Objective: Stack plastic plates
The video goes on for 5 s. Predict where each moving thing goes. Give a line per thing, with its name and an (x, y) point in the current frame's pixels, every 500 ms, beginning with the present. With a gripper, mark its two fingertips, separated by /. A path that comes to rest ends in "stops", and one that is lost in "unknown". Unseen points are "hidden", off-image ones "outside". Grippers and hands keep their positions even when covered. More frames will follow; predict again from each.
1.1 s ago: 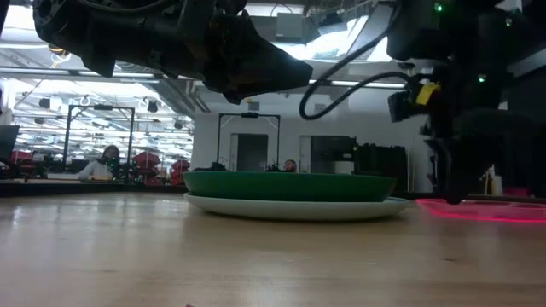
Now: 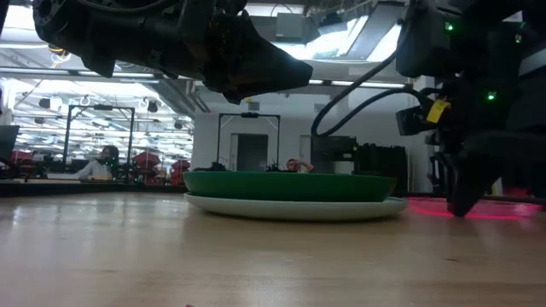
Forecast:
translucent pink plastic plate: (471, 208) (435, 194) (406, 170) (360, 150) (319, 151) (287, 158) (287, 161) hidden hidden hidden hidden
robot's left gripper: (310, 79)/(312, 74) (310, 79)/(312, 74) (310, 80)/(312, 74) (309, 57)/(310, 51) (300, 7)/outside (299, 9)/outside (300, 9)/outside (300, 6)/outside (300, 24)/(301, 16) (283, 39)/(282, 33) (208, 71)/(207, 66)
robot's right gripper: (460, 212)/(457, 209) (455, 196)/(455, 196) (426, 157)/(425, 157) (383, 139)/(383, 139) (359, 137)/(359, 137) (337, 146)/(337, 146) (330, 146)/(330, 146) (351, 126)/(335, 125) (402, 51)/(385, 56) (423, 28)/(413, 36) (428, 34)/(420, 42)

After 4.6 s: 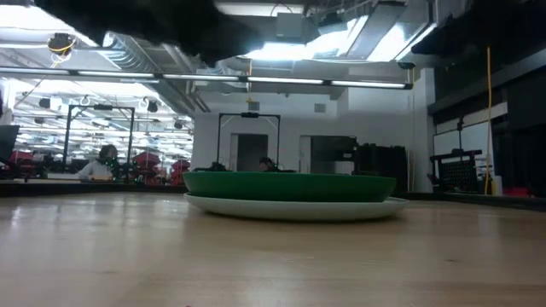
robot's left gripper: (268, 42)/(267, 37) (199, 73)/(197, 69) (166, 83)/(165, 80) (151, 81)/(151, 81) (148, 76)/(148, 76) stops
robot's right gripper: (428, 32)/(418, 40) (426, 38)/(418, 46) (429, 43)/(422, 51) (453, 29)/(452, 30) (442, 63)/(442, 63) (444, 70)/(444, 70) stops

